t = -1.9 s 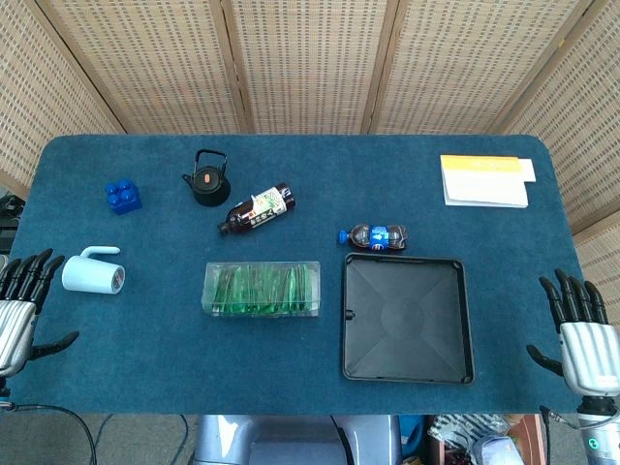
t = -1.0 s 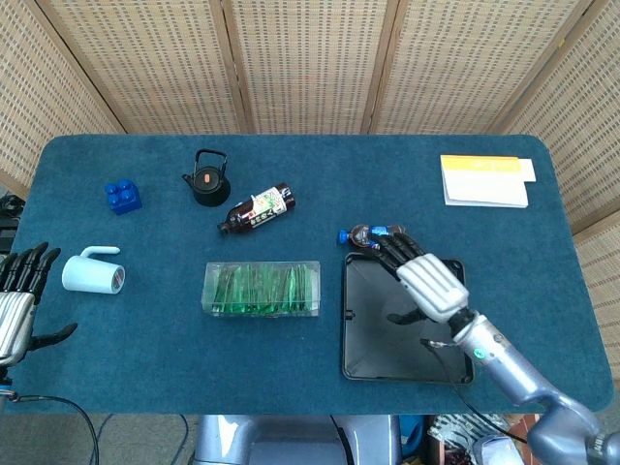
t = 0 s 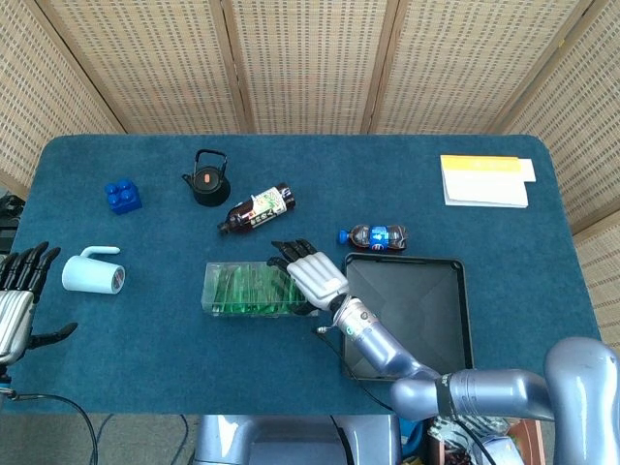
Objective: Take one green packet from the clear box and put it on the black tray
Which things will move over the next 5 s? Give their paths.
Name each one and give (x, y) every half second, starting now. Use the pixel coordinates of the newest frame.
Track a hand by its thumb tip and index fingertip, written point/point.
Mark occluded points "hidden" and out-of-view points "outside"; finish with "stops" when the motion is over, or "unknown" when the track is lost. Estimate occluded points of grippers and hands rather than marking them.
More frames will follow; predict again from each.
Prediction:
clear plastic box with hinged lid: (261, 289) (260, 286) (259, 285) (257, 279) (256, 272) (255, 270) stops
right robot hand: (292, 309)/(267, 262) (290, 297)/(274, 268) (288, 274)/(277, 255) (288, 257)/(277, 238) (287, 254)/(279, 228) (284, 262)/(267, 200) (282, 275)/(255, 219) (264, 268)/(247, 229) (258, 257)/(248, 226) stops

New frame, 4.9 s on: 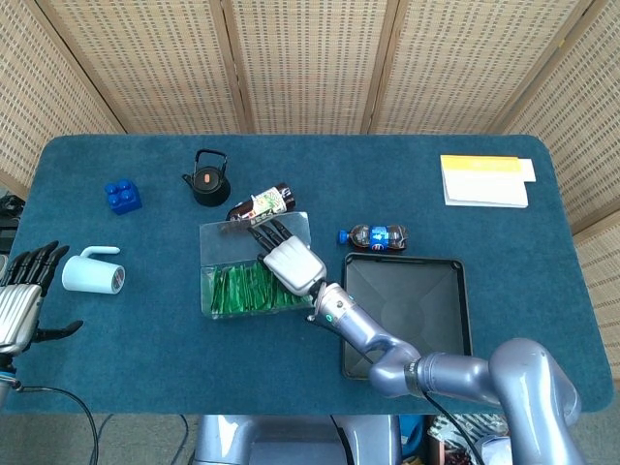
green packet: (287, 284) (287, 284) (287, 284) (287, 284) (287, 284) (287, 284) (287, 284) (287, 283) (287, 281) (287, 275) (296, 264)
right robot hand: (259, 257)/(248, 229) (266, 253)/(256, 223) (269, 251)/(260, 221) (264, 250)/(254, 221) (263, 247)/(254, 218) (267, 251)/(257, 222) (275, 248)/(263, 216) (275, 248)/(262, 216) (275, 248)/(260, 215) (278, 244)/(263, 209) (299, 232)/(284, 194)

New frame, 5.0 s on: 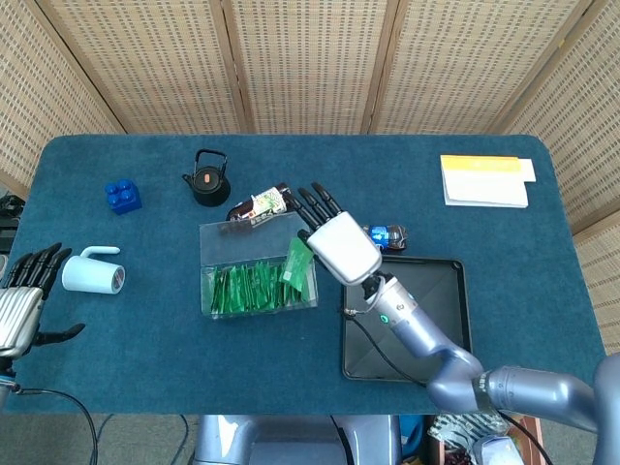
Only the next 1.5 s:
green packet: (296, 264) (372, 289) (391, 300) (396, 297)
right robot hand: (299, 232)/(284, 194) (376, 261)/(361, 222) (400, 274)/(382, 247) (459, 300)/(448, 243)

